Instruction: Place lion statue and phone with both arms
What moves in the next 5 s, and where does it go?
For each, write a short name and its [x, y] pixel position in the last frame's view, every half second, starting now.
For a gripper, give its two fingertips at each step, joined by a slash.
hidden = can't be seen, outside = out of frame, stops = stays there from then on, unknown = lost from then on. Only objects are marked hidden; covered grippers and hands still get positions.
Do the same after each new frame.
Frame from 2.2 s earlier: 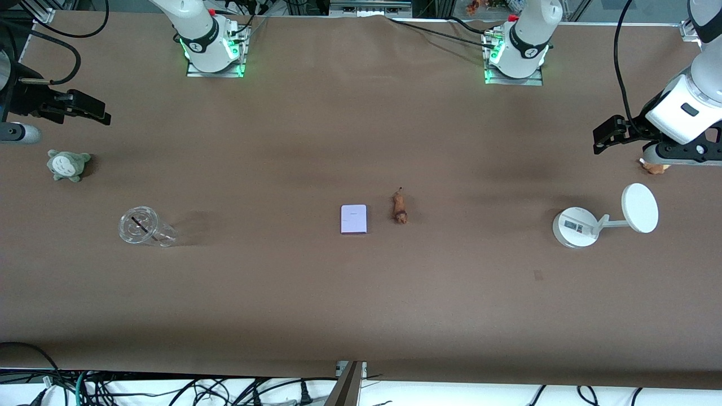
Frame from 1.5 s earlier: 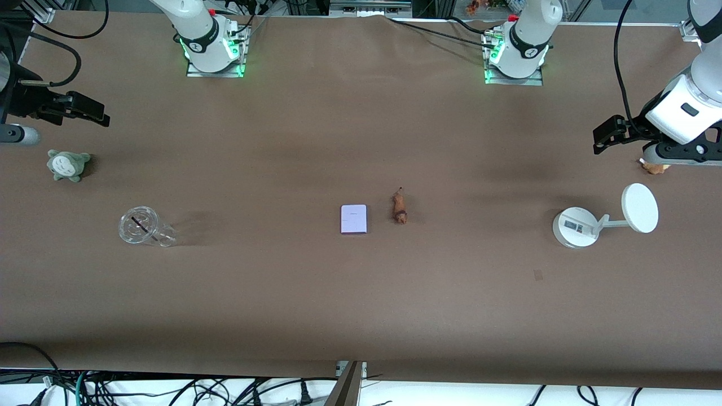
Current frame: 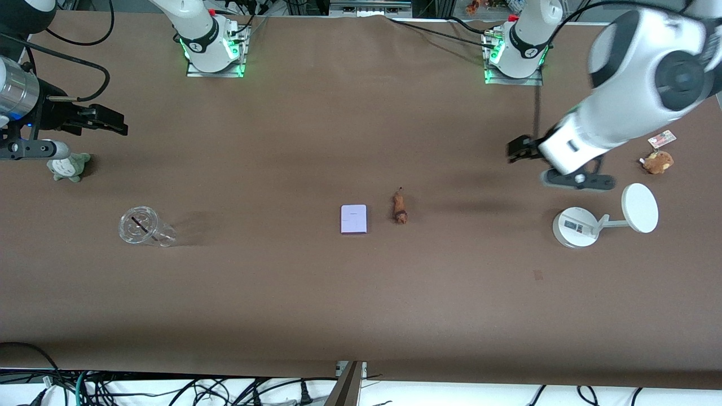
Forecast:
brown lion statue: [399, 208] hidden hidden hidden [399, 208] hidden hidden [525, 223] stops
robot's left gripper: [513, 158]/[552, 163] [418, 185]/[451, 191] [386, 204]/[415, 209] [385, 209]/[412, 215] [396, 213]/[408, 215] [446, 213]/[460, 215] [516, 227]/[530, 229] [520, 229]/[532, 230] [521, 228]/[533, 229] [518, 228]/[547, 232] [547, 205]/[587, 210]
robot's right gripper: [83, 131]/[125, 131] [83, 131]/[125, 132] [84, 132]/[126, 132] [84, 132]/[126, 132] [84, 132]/[126, 132] [91, 132]/[134, 131] [167, 141]/[209, 143] [250, 183]/[287, 182] [302, 219]/[334, 218] [328, 221]/[358, 219] [340, 225]/[369, 222]

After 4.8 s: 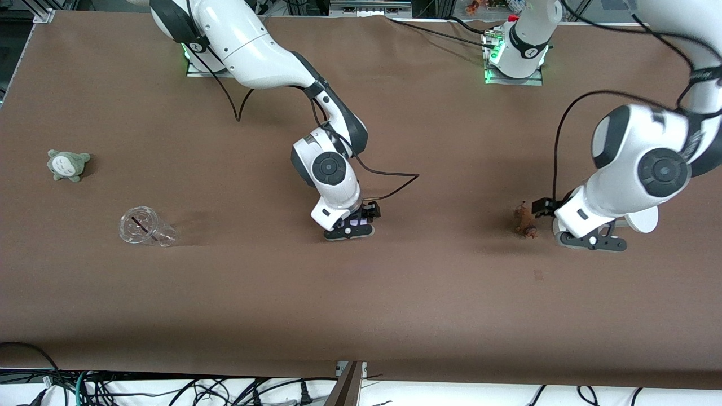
lavender folded phone: [354, 219] [354, 219] [354, 219] [339, 218] [301, 214] [245, 208] [214, 217] [209, 225] [207, 230] stops
robot's left gripper: [538, 215]/[574, 220] [584, 192]/[630, 195] [611, 172]/[661, 172] [610, 162]/[657, 161] [604, 163]/[649, 163] stops
robot's right gripper: [340, 223]/[369, 219] [340, 229]/[369, 224] [341, 230]/[367, 227] [337, 233]/[362, 231] [279, 219]/[309, 220] [217, 216]/[249, 216] [198, 229]/[227, 226] [194, 236]/[220, 234] [193, 240]/[219, 238] [190, 242]/[216, 239] [193, 236]/[223, 232]

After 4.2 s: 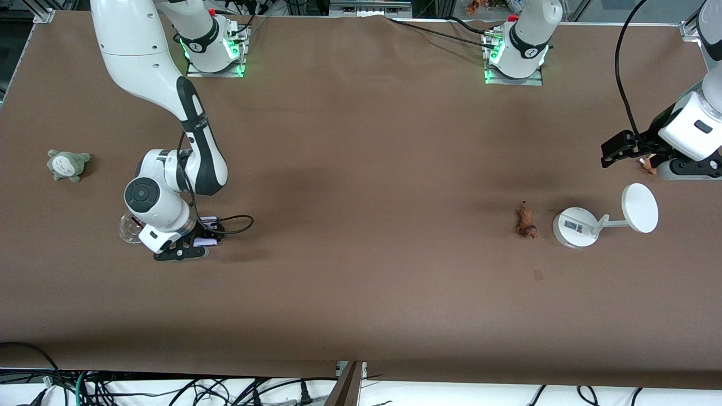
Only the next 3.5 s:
robot's right gripper: [190, 241]/[216, 239] [189, 241]/[219, 238] [190, 227]/[222, 223] [142, 178]/[180, 174] [94, 149]/[137, 148] [100, 145]/[144, 144] [91, 140]/[134, 139] [74, 127]/[116, 126]

